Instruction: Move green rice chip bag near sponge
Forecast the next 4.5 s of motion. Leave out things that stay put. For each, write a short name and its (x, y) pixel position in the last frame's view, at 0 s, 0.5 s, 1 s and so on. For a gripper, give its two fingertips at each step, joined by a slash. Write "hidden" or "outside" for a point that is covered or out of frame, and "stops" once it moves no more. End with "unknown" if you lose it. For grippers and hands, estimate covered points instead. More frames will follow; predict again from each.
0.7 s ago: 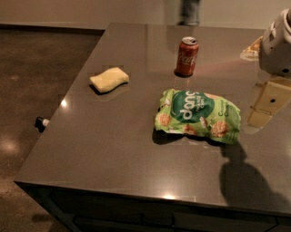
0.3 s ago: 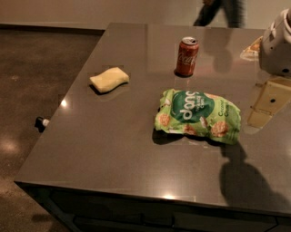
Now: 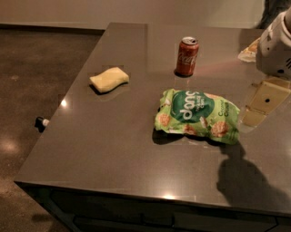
green rice chip bag: (198, 116) (198, 116) (198, 116) (198, 116) (197, 116) (178, 115) (150, 110) (128, 101) (125, 92) (126, 87)
robot gripper: (243, 130)/(241, 58) (231, 129)/(234, 63) (220, 133)/(225, 73) (210, 135)/(216, 88) (204, 129)/(207, 106) (186, 125)/(190, 106) (160, 117)/(163, 100) (138, 106)/(141, 90) (134, 98)/(138, 83) (135, 94)/(138, 79)

